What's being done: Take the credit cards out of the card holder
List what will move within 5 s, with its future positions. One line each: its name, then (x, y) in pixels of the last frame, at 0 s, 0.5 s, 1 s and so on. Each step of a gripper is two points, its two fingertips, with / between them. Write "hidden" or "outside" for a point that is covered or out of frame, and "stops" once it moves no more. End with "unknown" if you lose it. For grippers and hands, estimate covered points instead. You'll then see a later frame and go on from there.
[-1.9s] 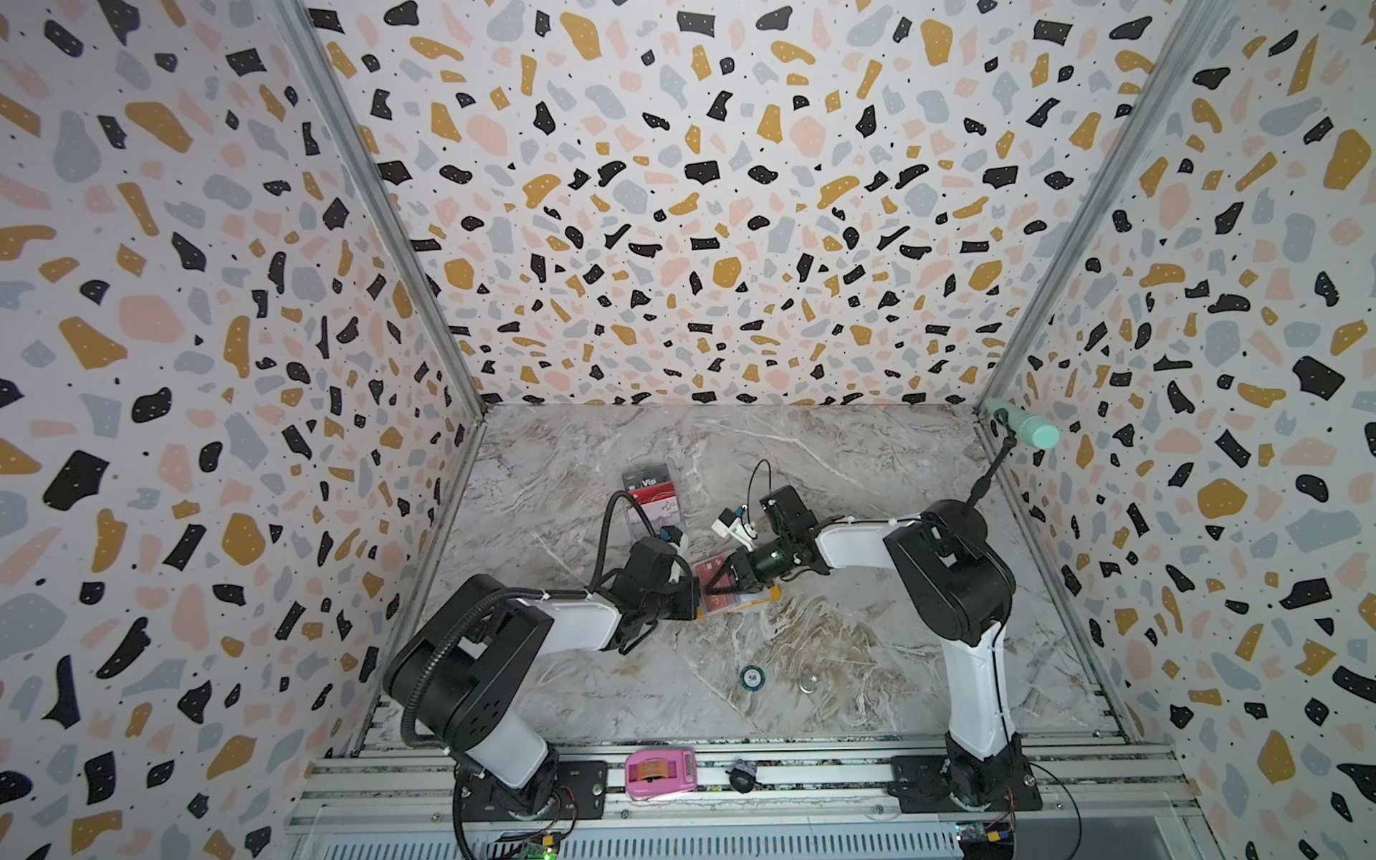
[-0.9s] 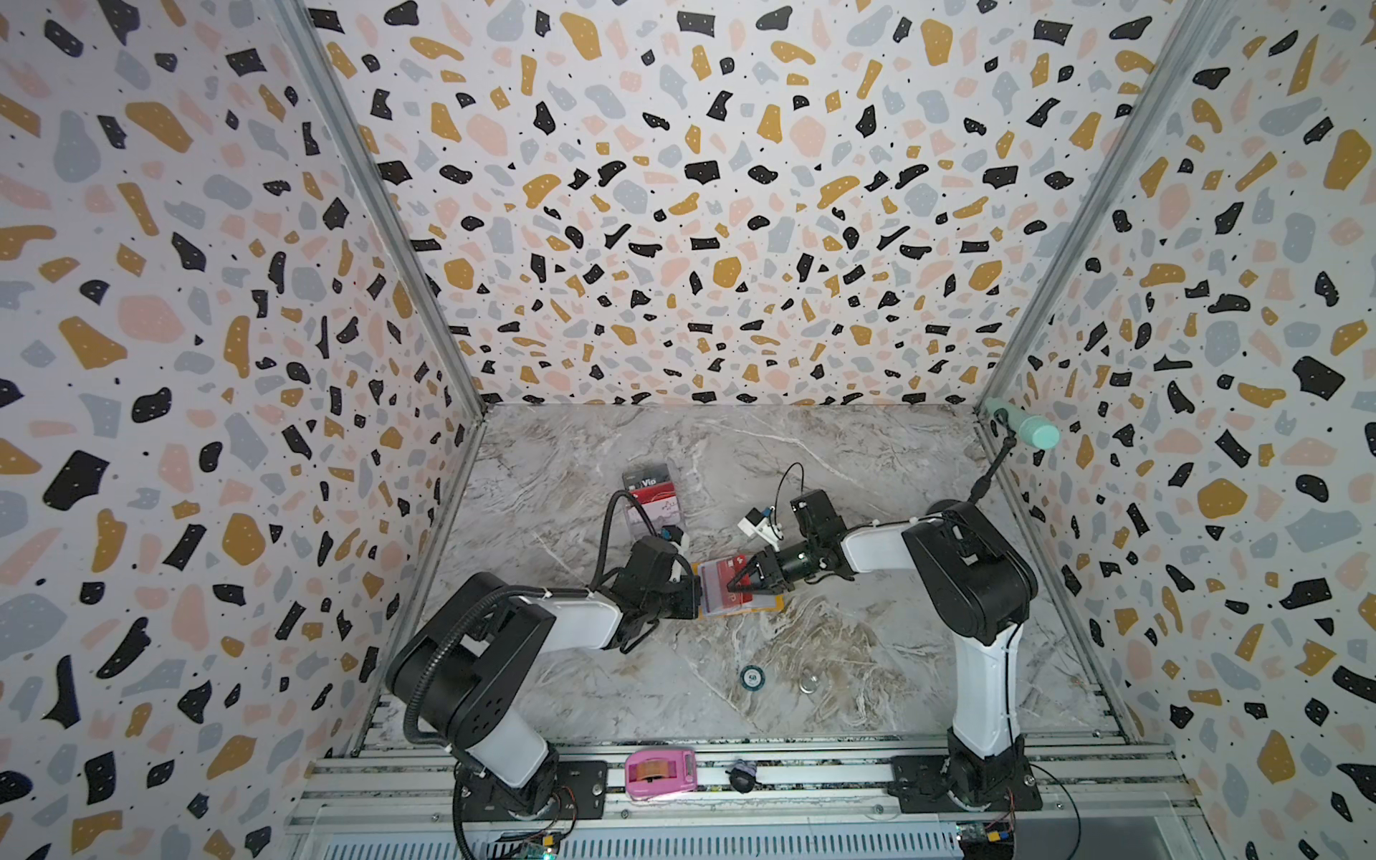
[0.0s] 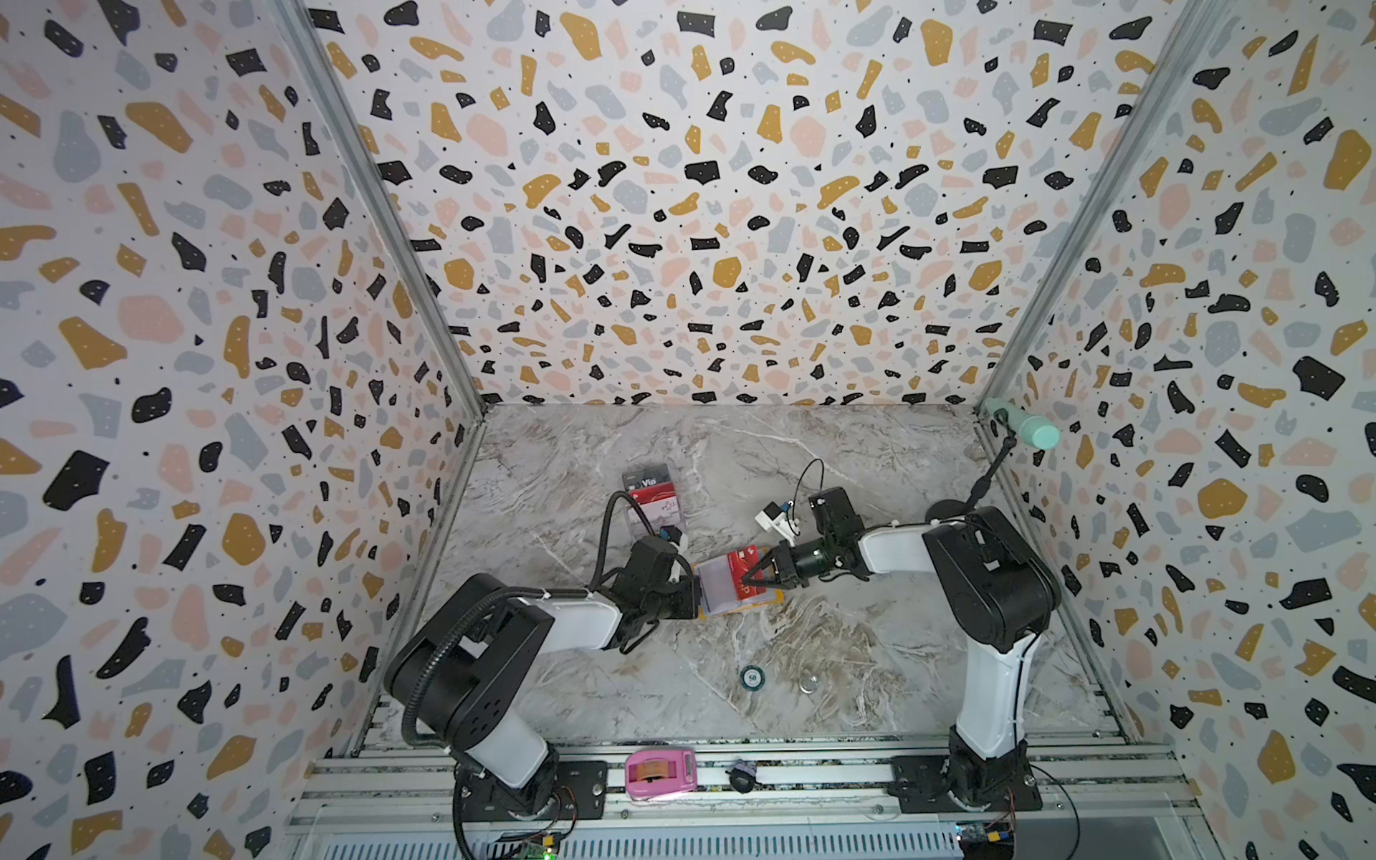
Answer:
red VIP card: (744, 572) (755, 562) (760, 548) (753, 555) (742, 575) (738, 580) (729, 563) (716, 535) (706, 514) stops
robot's left gripper: (701, 591)/(701, 591) (688, 598)/(702, 597) (697, 557)/(719, 562) (721, 535)/(736, 546) (729, 568)/(734, 576) (731, 576)/(732, 577) (726, 558)/(726, 558) (708, 527)/(708, 527) (688, 517)/(689, 517) stops
robot's right gripper: (745, 578)/(746, 579) (756, 575)/(756, 575) (760, 554)/(760, 554) (752, 570)/(752, 570) (738, 589)/(738, 588) (736, 593)/(736, 593) (746, 593)/(745, 576) (759, 565)/(765, 544) (746, 543)/(745, 528) (730, 520)/(728, 511) (719, 524)/(717, 520)

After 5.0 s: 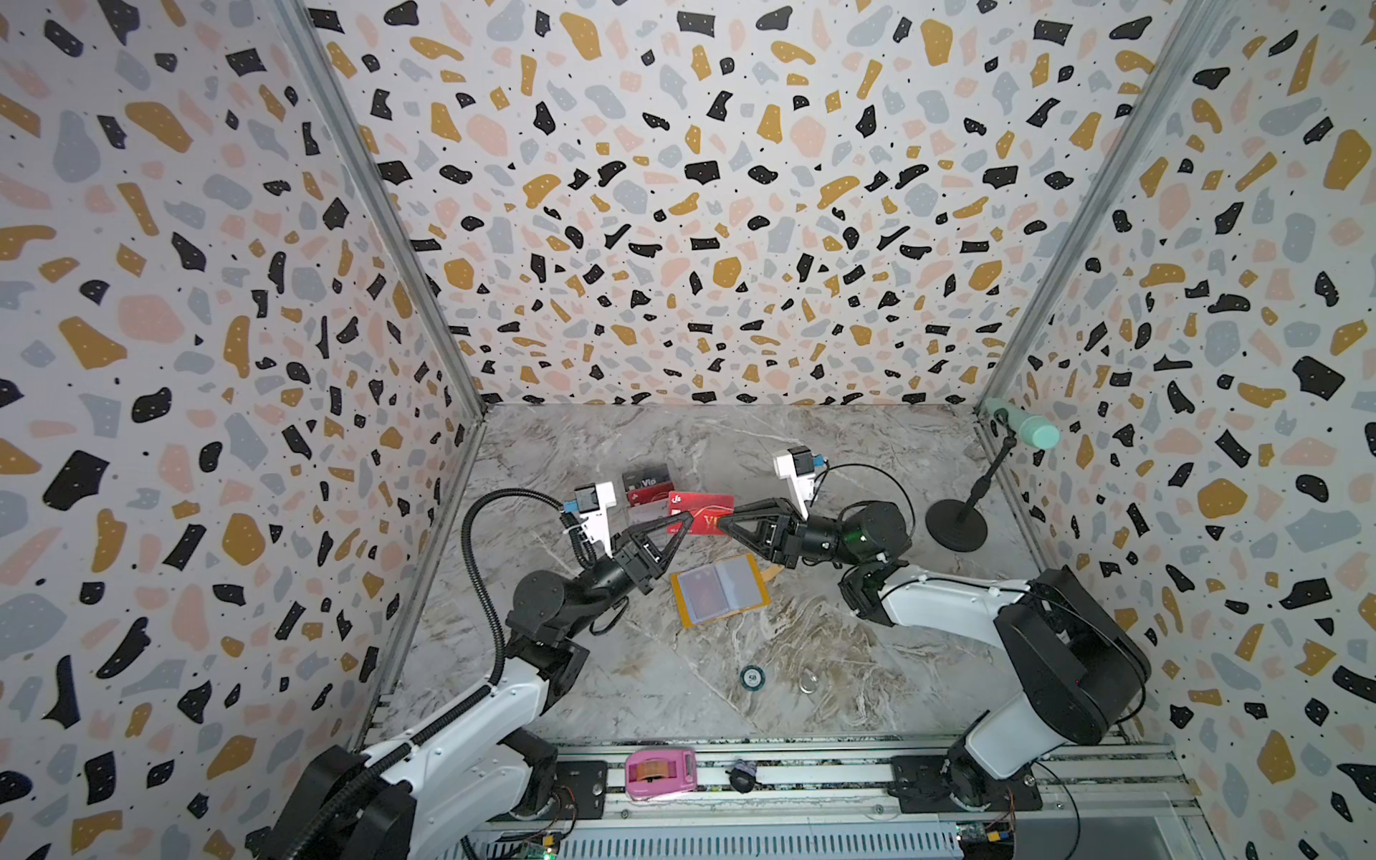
red VIP card: (701, 512) (702, 515) (722, 525) (729, 559) (722, 583) (715, 592) (714, 591) (703, 569) (674, 526) (660, 504) (656, 497)
robot's left gripper: (688, 518)/(688, 518) (683, 519)/(691, 525) (683, 517)/(704, 530) (703, 550)/(718, 567) (715, 571)/(722, 584) (718, 589)/(720, 593) (719, 592)/(719, 592) (704, 564)/(705, 564) (671, 515)/(671, 515) (662, 493)/(662, 493) (653, 491)/(653, 491)
robot's right gripper: (719, 523)/(718, 519) (718, 523)/(718, 523) (739, 536)/(739, 536) (746, 571)/(746, 571) (734, 587)/(734, 587) (732, 591)/(732, 591) (733, 592)/(732, 592) (749, 587)/(752, 556) (775, 557)/(799, 526) (784, 551)/(815, 523) (785, 550)/(817, 523)

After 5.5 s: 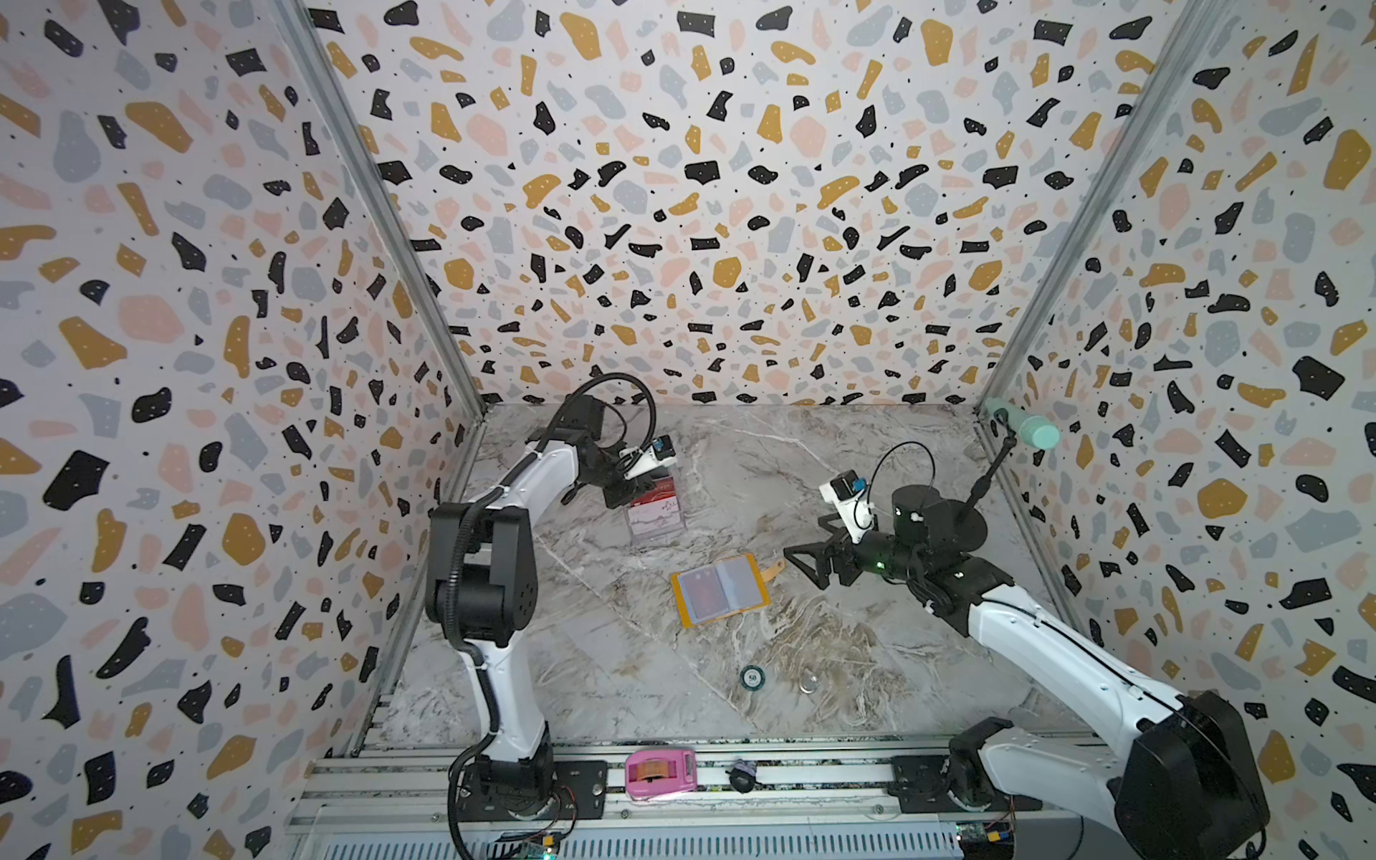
robot's left gripper: (653, 484)/(653, 484) (652, 484)/(652, 484) (654, 493)/(654, 493) (655, 494)/(655, 494) (655, 495)/(656, 497) (654, 493)/(657, 500) (651, 486)/(656, 497) (645, 470)/(653, 482) (628, 450)/(645, 464) (599, 476)/(618, 477) (618, 537)/(632, 536)
robot's right gripper: (786, 551)/(818, 524) (786, 551)/(818, 523) (786, 551)/(818, 523) (786, 551)/(818, 523) (786, 551)/(818, 523) (786, 550)/(819, 523) (786, 551)/(818, 523) (786, 552)/(817, 524) (786, 558)/(817, 530) (785, 555)/(816, 533) (769, 573)/(805, 554)

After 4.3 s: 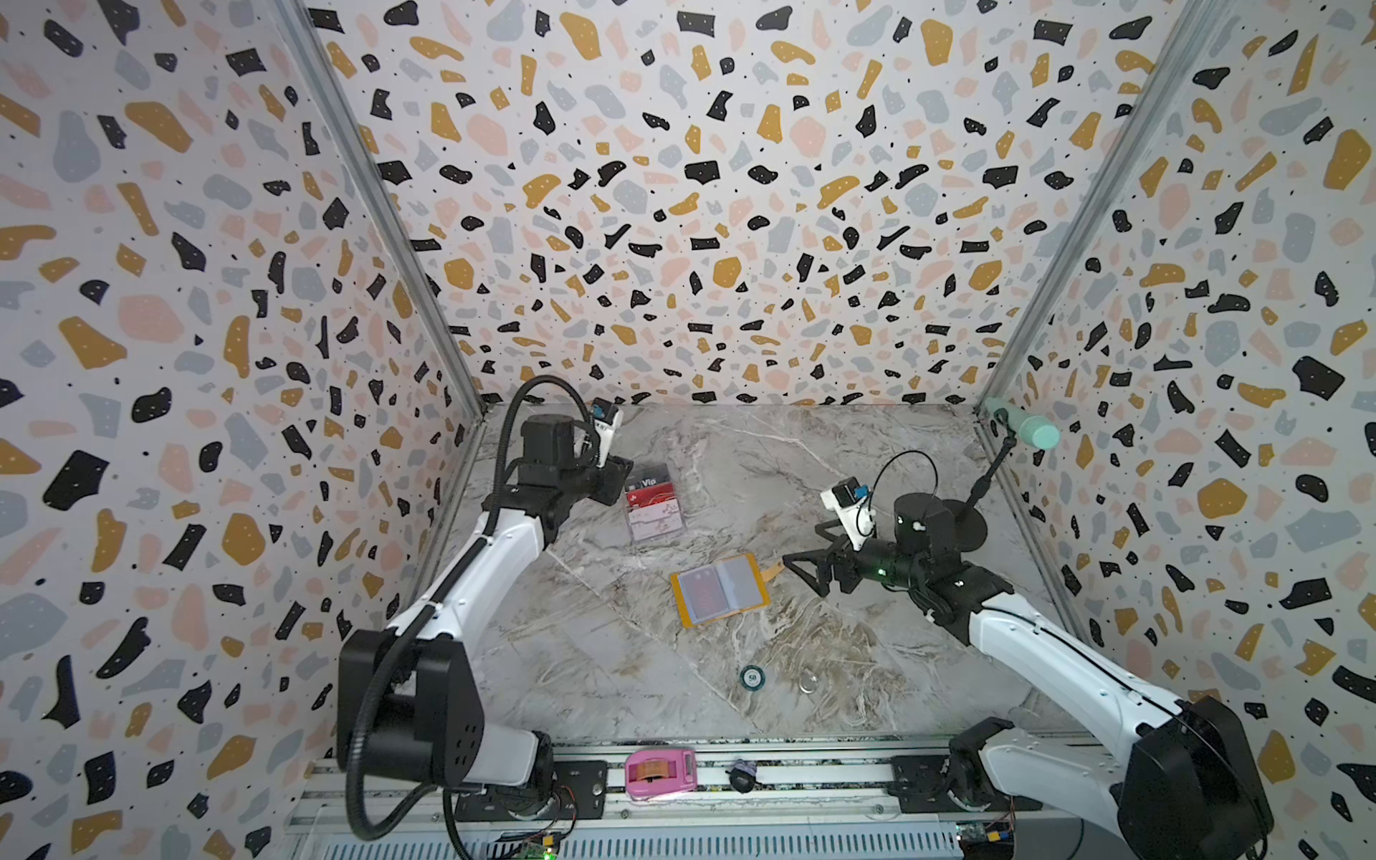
robot's left gripper: (608, 457)/(630, 463) (604, 523)/(621, 522) (650, 557)/(657, 558) (672, 587)/(672, 587) (684, 598)/(684, 598) stops
robot's right gripper: (785, 558)/(815, 532) (774, 562)/(810, 543) (753, 582)/(788, 563) (723, 585)/(757, 562) (704, 597)/(737, 573) (696, 597)/(728, 573) (700, 596)/(726, 577) (707, 587)/(726, 574) (723, 581)/(744, 570) (748, 572)/(767, 563) (765, 565)/(784, 558)

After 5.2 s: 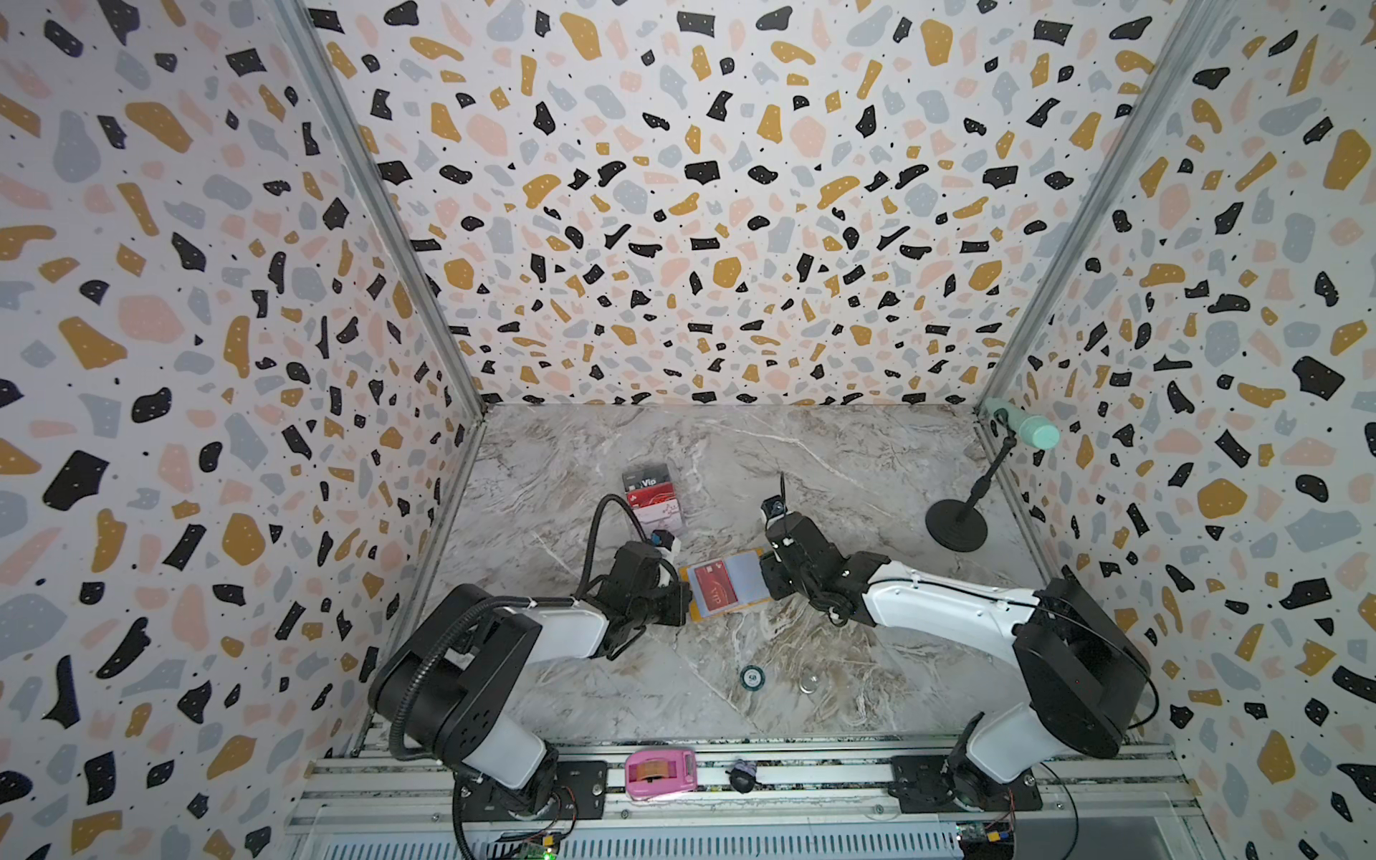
robot's right gripper: (761, 560)/(782, 551) (722, 578)/(737, 571) stops

